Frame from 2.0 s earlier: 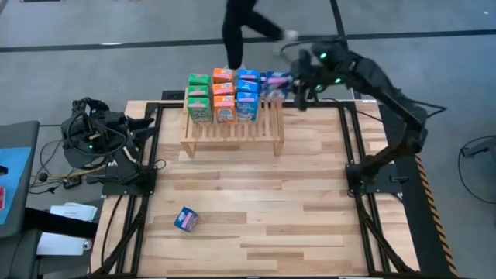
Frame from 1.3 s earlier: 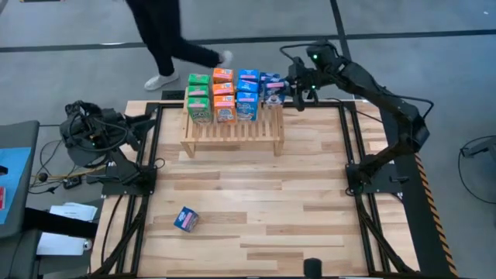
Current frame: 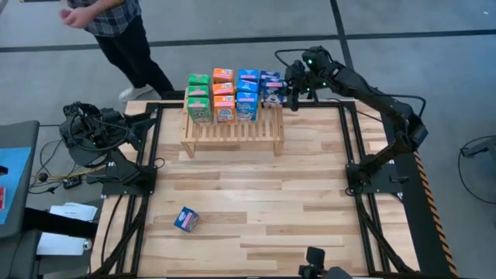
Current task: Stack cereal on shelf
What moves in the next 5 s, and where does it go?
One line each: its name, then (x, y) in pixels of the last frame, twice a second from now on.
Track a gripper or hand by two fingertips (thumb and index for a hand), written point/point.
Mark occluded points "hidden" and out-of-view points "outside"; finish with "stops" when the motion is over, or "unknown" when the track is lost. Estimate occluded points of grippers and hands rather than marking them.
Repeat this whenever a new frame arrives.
human hand: (66, 13)/(63, 21) (54, 8)/(51, 16) (60, 3)/(57, 11) (50, 2)/(47, 9) outside outside outside outside outside outside outside
robot's left gripper: (151, 113)/(156, 120) (151, 113)/(156, 120) (151, 112)/(156, 120) (151, 113)/(156, 120) (151, 112)/(156, 120) (151, 112)/(156, 120) (151, 112)/(156, 120) (151, 113)/(156, 120) (166, 142)/(167, 152) (163, 203)/(165, 212) (159, 216)/(163, 226)
robot's right gripper: (274, 92)/(275, 86) (274, 93)/(276, 87) (274, 93)/(276, 88) (274, 94)/(275, 89) (272, 95)/(273, 89) (270, 96)/(271, 91) (268, 98)/(270, 89) (273, 94)/(275, 82) (288, 100)/(289, 86) (263, 143)/(262, 128) (218, 196)/(215, 181)

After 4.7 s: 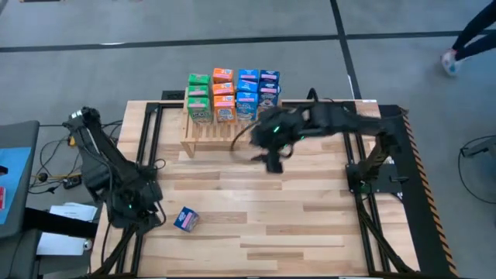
dark blue cereal box: (186, 219) (186, 219) (187, 217) (195, 203) (195, 192) stops
robot's left gripper: (158, 211)/(160, 222) (159, 225)/(164, 235) (171, 223)/(178, 230) (189, 210)/(196, 217) (186, 200)/(195, 205) (174, 191)/(183, 194) stops
robot's right gripper: (254, 158)/(252, 142) (214, 204)/(210, 189) (209, 205)/(205, 191) (213, 202)/(207, 189) (206, 183)/(198, 170) (207, 183)/(200, 172) (209, 179)/(202, 167) (203, 190)/(197, 176) (199, 194)/(192, 180) (199, 197)/(193, 184) (199, 196)/(194, 186)

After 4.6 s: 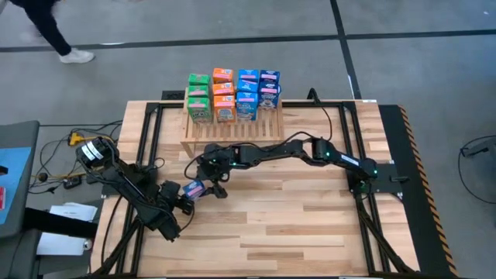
dark blue cereal box: (195, 191) (195, 191) (204, 173) (259, 132) (287, 107) (275, 107) (270, 107) stops
robot's left gripper: (176, 188)/(185, 192) (176, 188)/(185, 192) (176, 188)/(186, 192) (180, 186)/(189, 190) (184, 185)/(193, 188) (187, 178)/(196, 182) (188, 175)/(197, 178) (188, 173)/(197, 177) (188, 173)/(197, 176) (188, 173)/(197, 177) (187, 164)/(194, 168)
robot's right gripper: (199, 197)/(193, 184) (199, 195)/(195, 187) (205, 178)/(202, 171) (253, 127)/(252, 118) (289, 111)/(291, 102) (272, 112)/(274, 104) (271, 110)/(272, 102) (269, 111)/(270, 103) (269, 112)/(271, 102) (275, 109)/(277, 99) (304, 93)/(308, 83)

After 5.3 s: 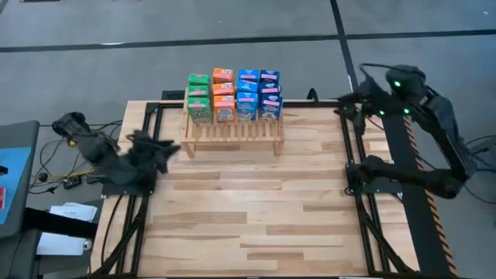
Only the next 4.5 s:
robot's left gripper: (177, 143)/(182, 149) (172, 148)/(171, 155) (183, 184)/(176, 194) (183, 195)/(176, 205) (186, 191)/(181, 202) stops
robot's right gripper: (332, 111)/(335, 99) (324, 116)/(325, 106) (308, 136)/(307, 127) (300, 149)/(300, 139) (294, 152)/(296, 144) (296, 163)/(300, 155) (299, 166)/(304, 158) stops

